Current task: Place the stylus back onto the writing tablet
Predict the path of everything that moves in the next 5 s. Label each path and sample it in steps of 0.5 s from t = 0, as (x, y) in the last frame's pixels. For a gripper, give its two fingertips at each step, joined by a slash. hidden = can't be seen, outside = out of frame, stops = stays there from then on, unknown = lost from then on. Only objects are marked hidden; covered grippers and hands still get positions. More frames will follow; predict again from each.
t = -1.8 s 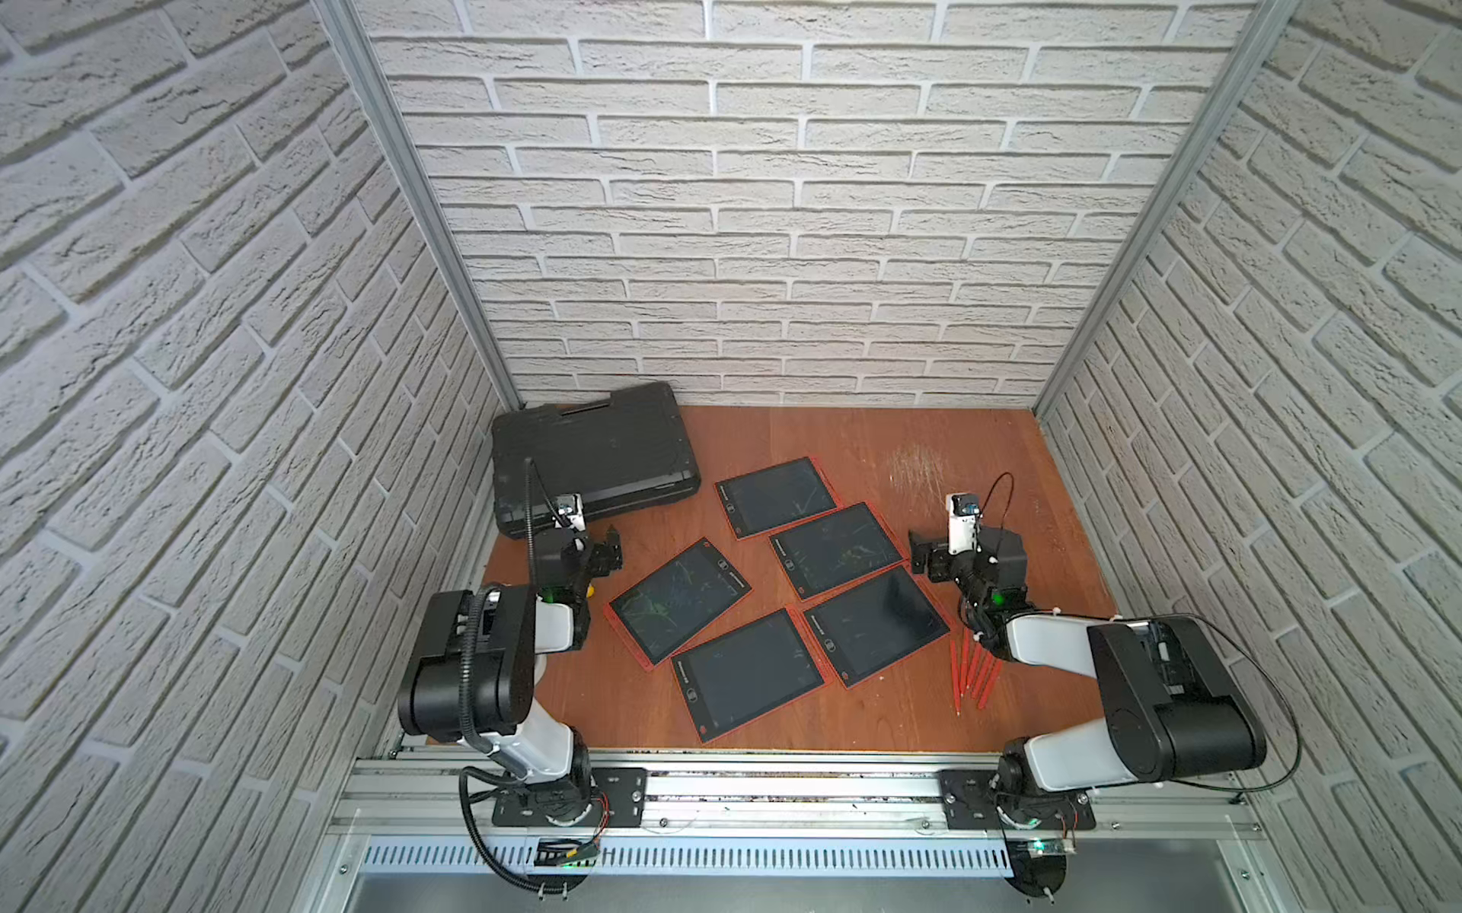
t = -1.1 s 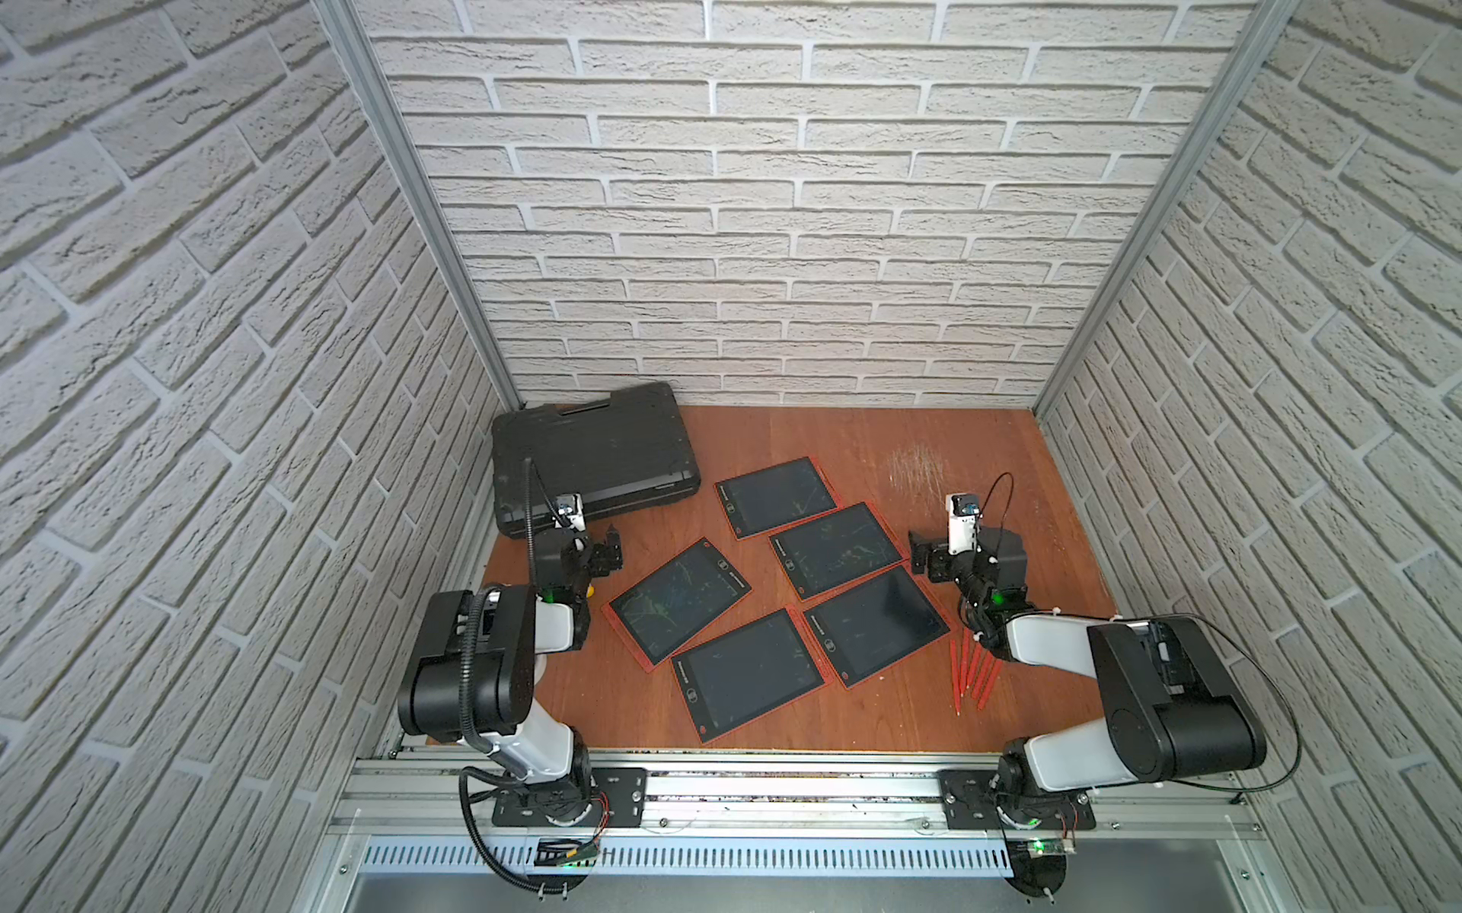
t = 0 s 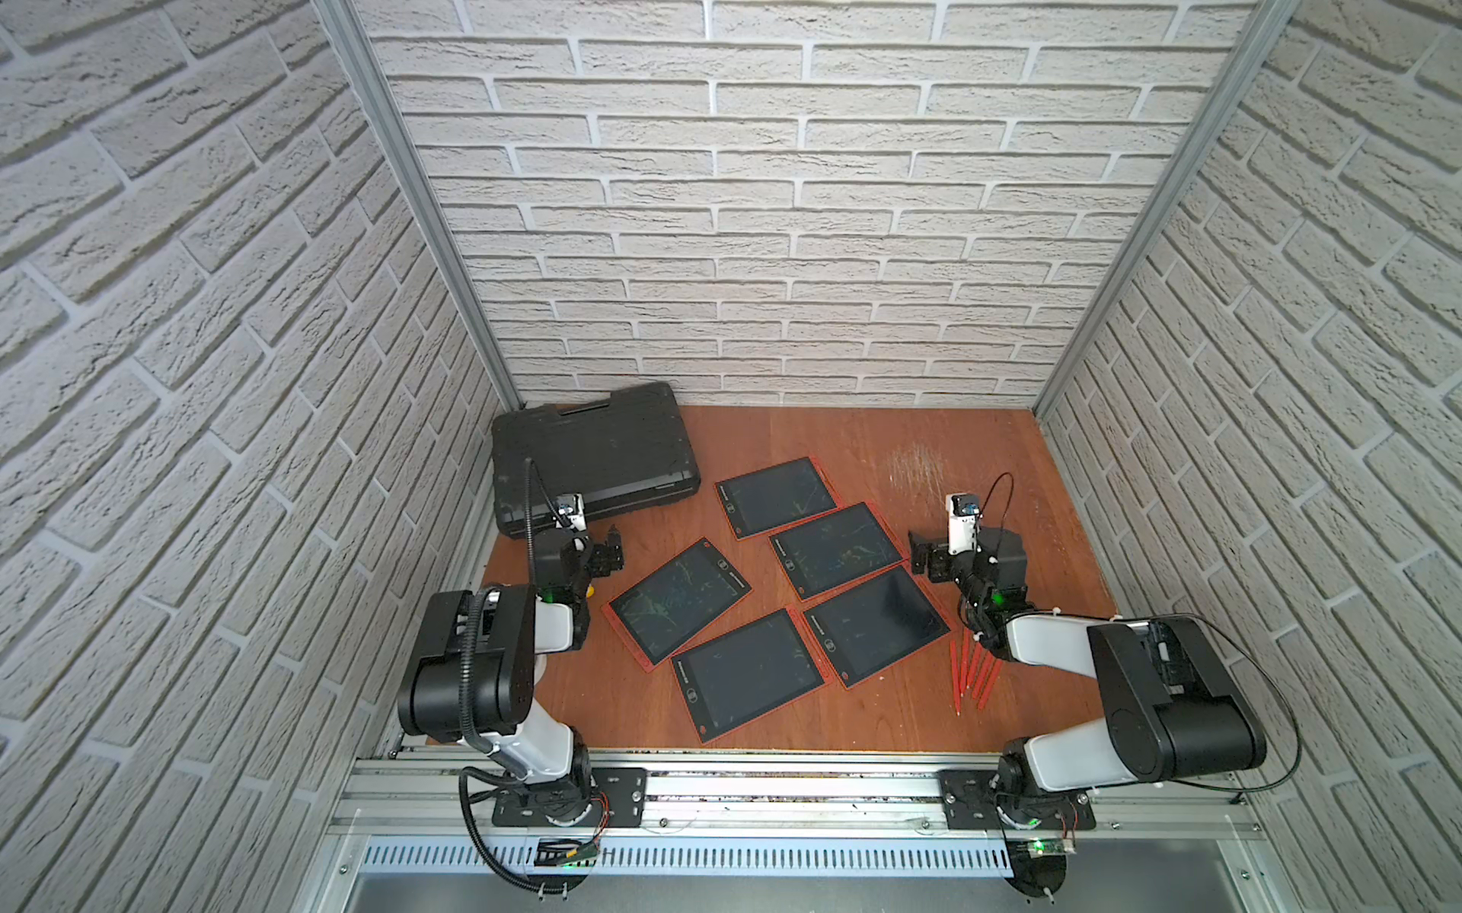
robot's left gripper: (557, 533)/(610, 529) (555, 537)/(608, 532) (553, 526)/(609, 522) (591, 497)/(649, 500) (700, 497)/(754, 517) (805, 557)/(847, 594) (829, 569)/(869, 608) (838, 582)/(880, 619) stops
robot's right gripper: (909, 533)/(960, 526) (909, 533)/(960, 526) (914, 528)/(967, 521) (931, 508)/(989, 507) (945, 548)/(1006, 560) (955, 595)/(1000, 608) (957, 628)/(983, 637) (946, 638)/(968, 646) (943, 648)/(958, 653) stops

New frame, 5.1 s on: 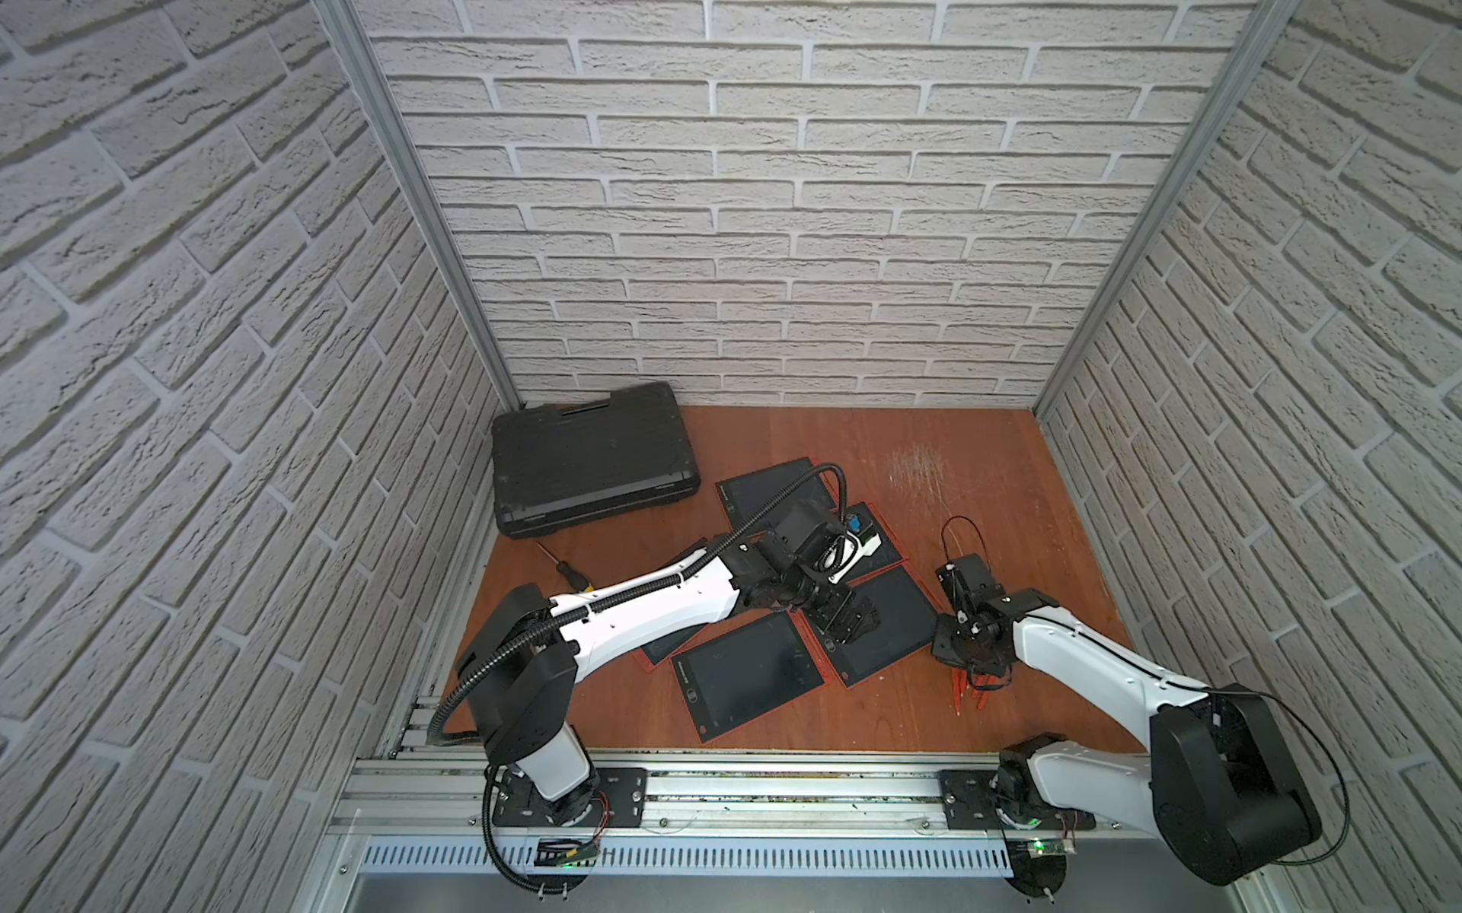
red stylus: (957, 678) (957, 678) (949, 676) (948, 672) (940, 639) (929, 623) (918, 609) stops
robot's left gripper: (836, 587)/(878, 625) (836, 587)/(878, 625) (837, 588)/(879, 627) (837, 588)/(879, 627) (837, 589)/(878, 627) (834, 591)/(876, 630) (835, 590)/(877, 629) (834, 589)/(876, 628) (802, 600)/(854, 623) (744, 641)/(803, 636) (658, 692)/(719, 673)
robot's right gripper: (948, 654)/(958, 657) (947, 652)/(955, 655) (948, 653)/(954, 655) (948, 644)/(954, 646) (937, 604)/(943, 605) (916, 585)/(923, 585) (911, 585)/(921, 586) (912, 583)/(936, 588) (910, 584)/(944, 598) stops

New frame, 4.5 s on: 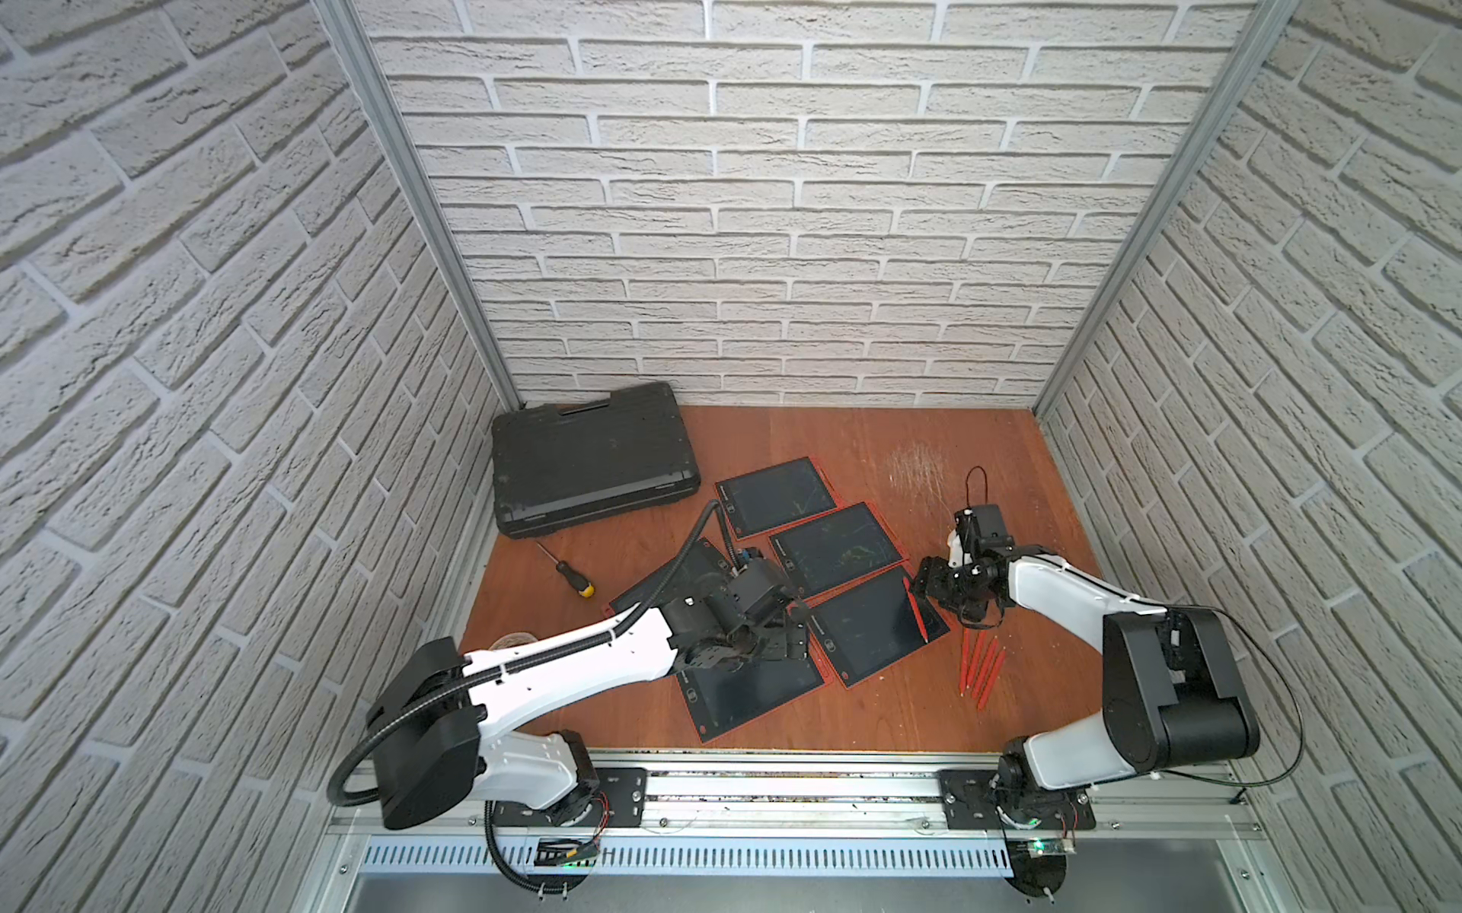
red-edged black writing tablet: (747, 671) (747, 671) (747, 671) (746, 673) (734, 656) (727, 630) stops
writing tablet with green scribbles: (679, 600) (679, 600) (679, 600) (679, 597) (675, 580) (676, 557) stops
robot's left gripper: (744, 641)/(803, 636) (658, 692)/(720, 673) (660, 707)/(716, 682) (672, 691)/(723, 662) (663, 661)/(712, 631) (662, 624)/(710, 599) (646, 629)/(698, 607) (708, 563)/(759, 561) (776, 538)/(821, 554) (792, 547)/(836, 567) (791, 548)/(836, 569)
robot's right gripper: (911, 589)/(944, 605) (912, 593)/(946, 609) (911, 594)/(945, 610) (903, 598)/(938, 613) (898, 603)/(934, 618) (897, 612)/(934, 628) (905, 609)/(948, 623) (887, 614)/(925, 621) (856, 624)/(896, 631) (857, 626)/(899, 634) (869, 630)/(913, 637)

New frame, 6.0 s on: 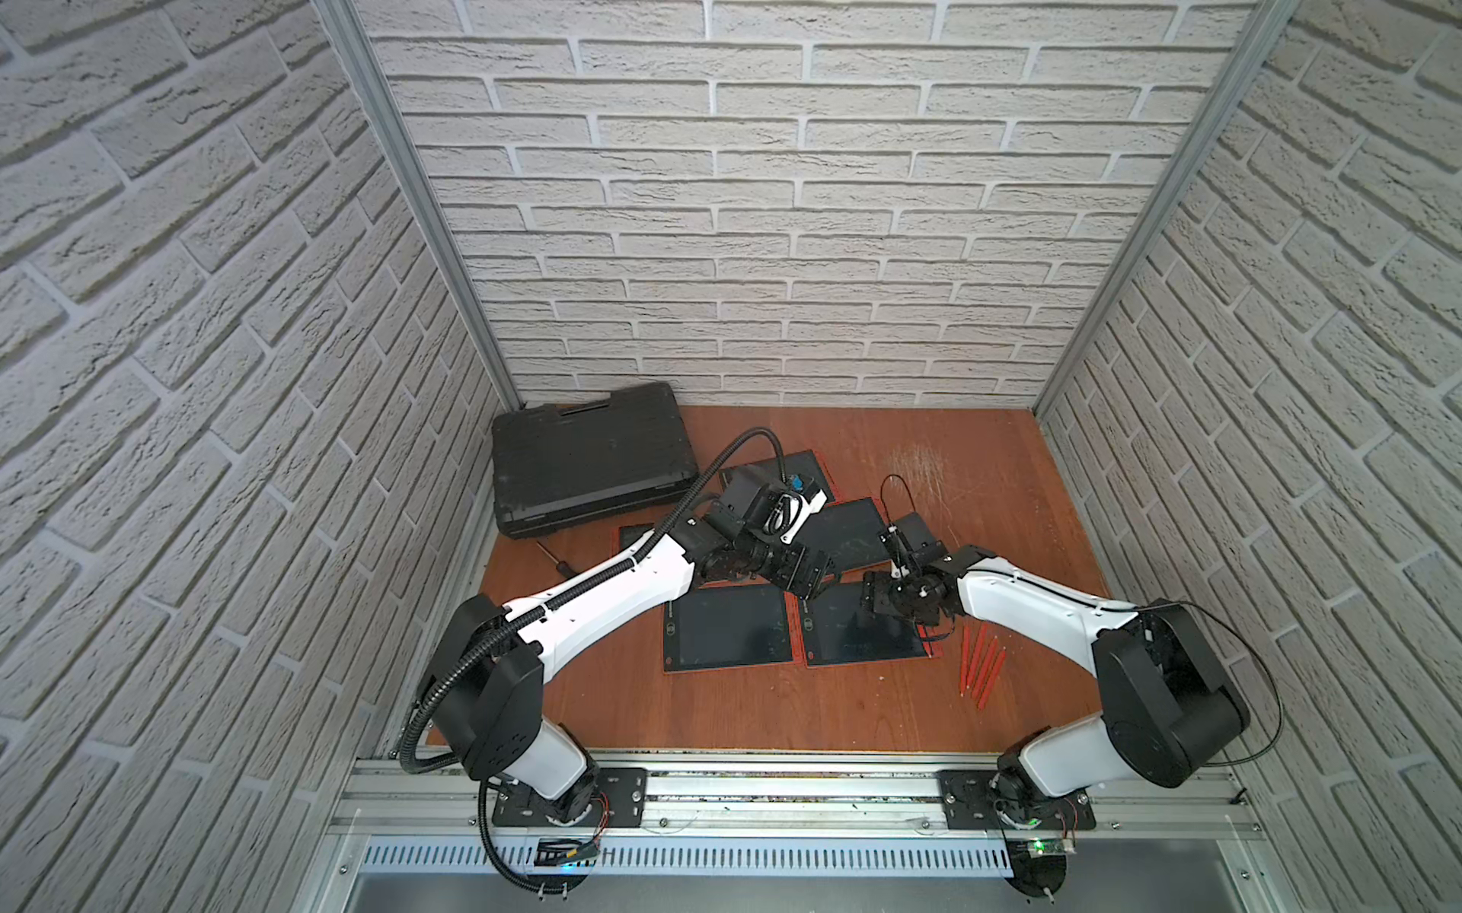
robot's right gripper: (862, 602)/(904, 609) (873, 596)/(913, 605) (870, 611)/(909, 619) (868, 616)/(907, 623) (873, 607)/(914, 615) (876, 602)/(917, 607) (875, 606)/(915, 610) (898, 615)/(922, 616) (910, 617)/(926, 618) stops

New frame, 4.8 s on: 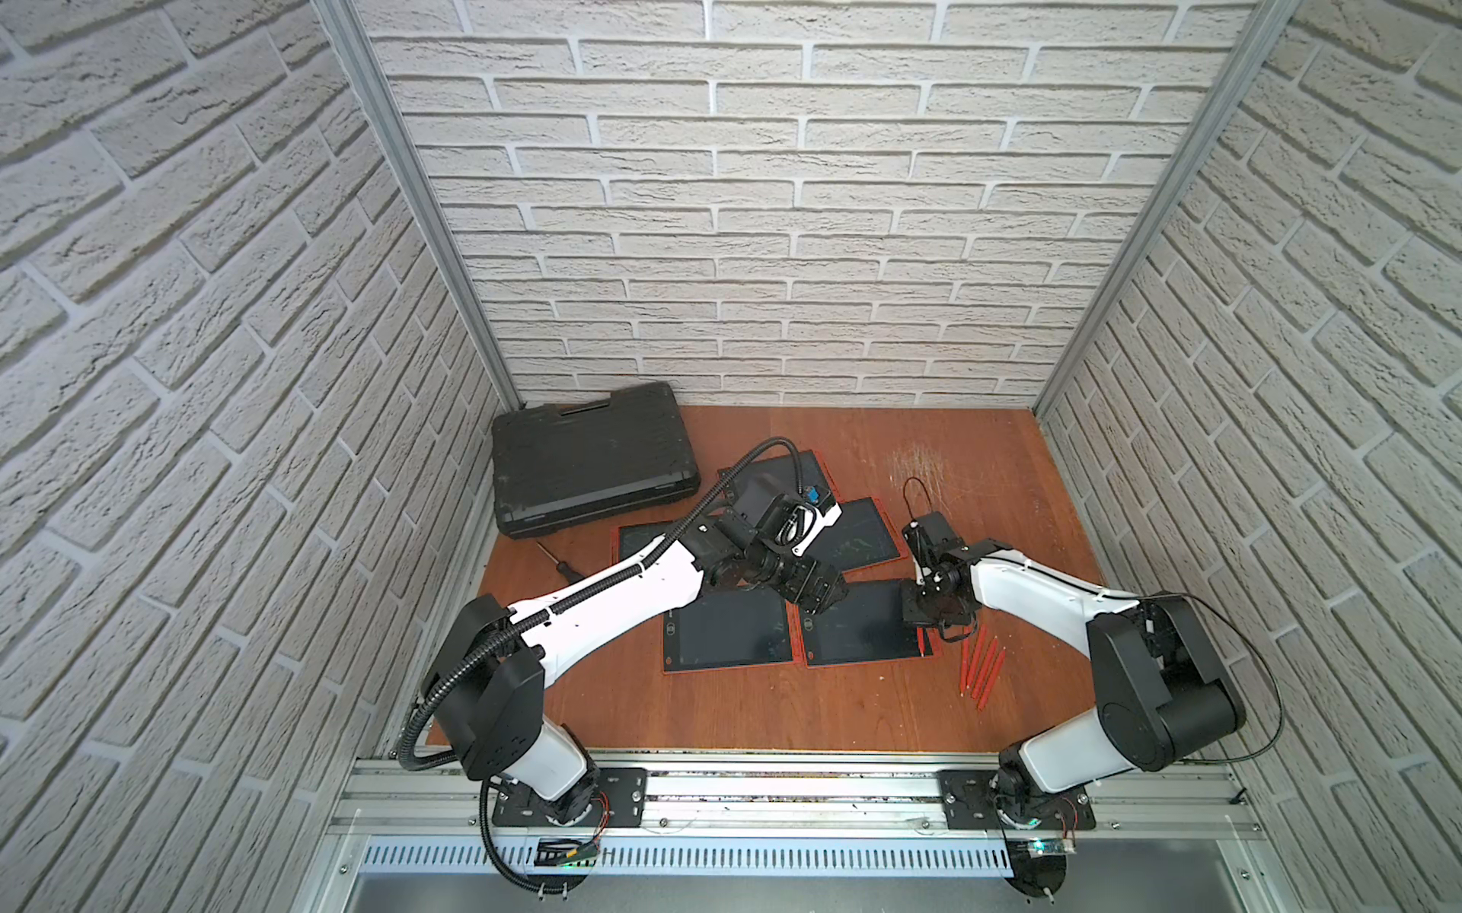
robot's right gripper: (916, 617)/(921, 618) (921, 600)/(925, 600) (924, 599)/(928, 600) (913, 576)/(920, 576) (912, 573)/(920, 573) (914, 574)/(919, 574) (917, 578)/(921, 579) (920, 576)/(924, 576) (933, 597)/(934, 598) (931, 612)/(932, 612) (929, 619)/(930, 619)

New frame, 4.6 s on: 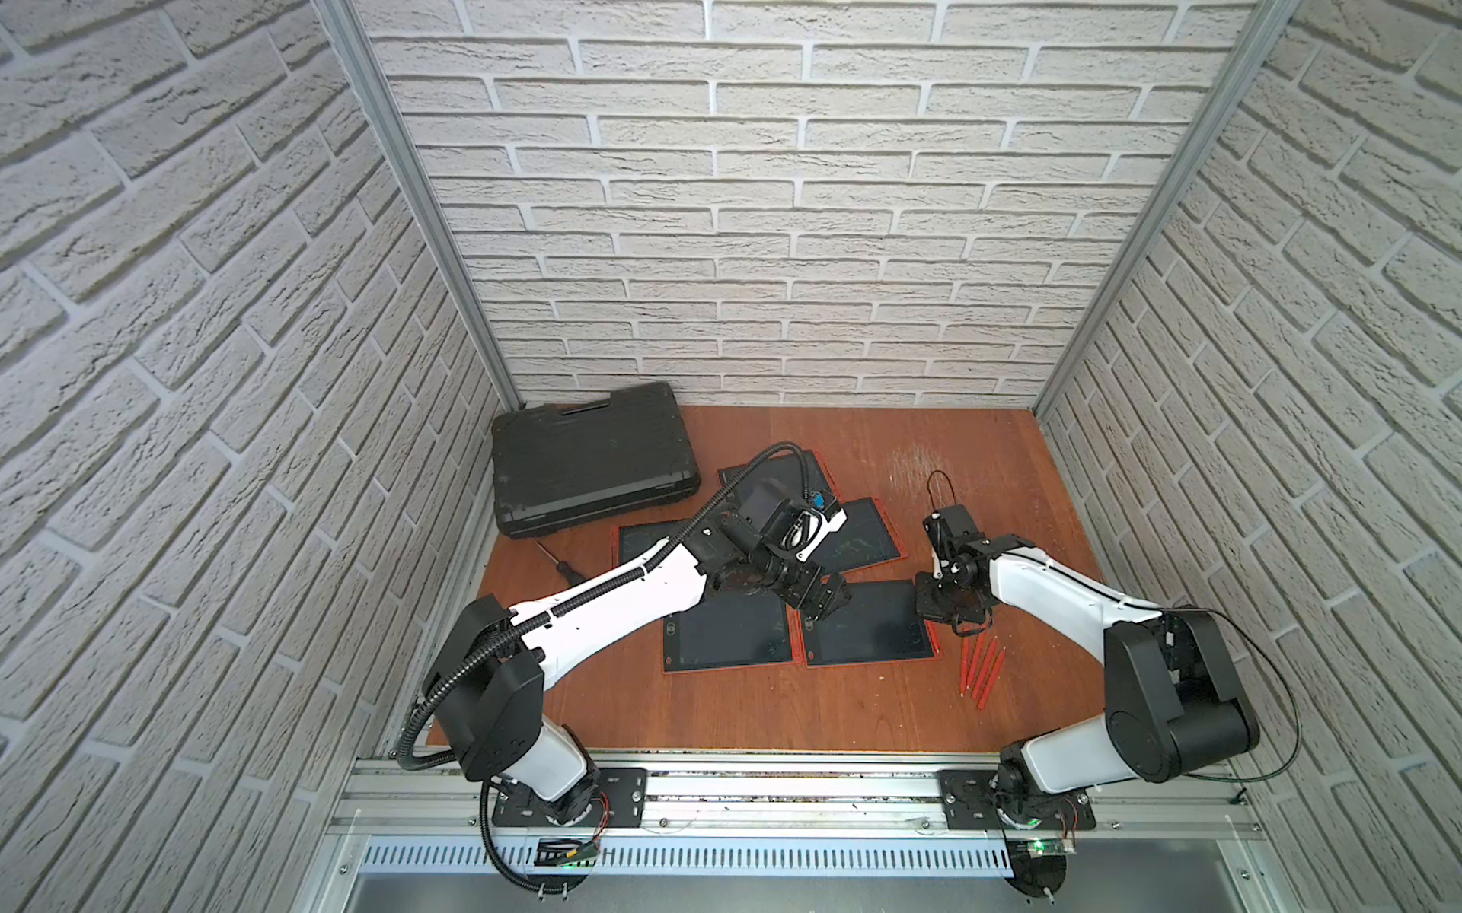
robot's left gripper: (806, 567)/(849, 599) (806, 567)/(849, 599) (806, 567)/(849, 599) (806, 567)/(849, 599) (806, 566)/(849, 599) (787, 556)/(834, 587) (756, 587)/(813, 597) (762, 597)/(818, 600) (709, 523)/(762, 525) (721, 534)/(767, 548) (765, 564)/(807, 588)
robot's right gripper: (930, 614)/(931, 614) (929, 619)/(929, 620) (927, 615)/(928, 615) (923, 599)/(924, 600) (921, 600)/(922, 600) (907, 611)/(917, 612) (877, 637)/(896, 639) (857, 650)/(884, 654) (797, 661)/(826, 658) (839, 636)/(866, 637) (932, 618)/(951, 623)

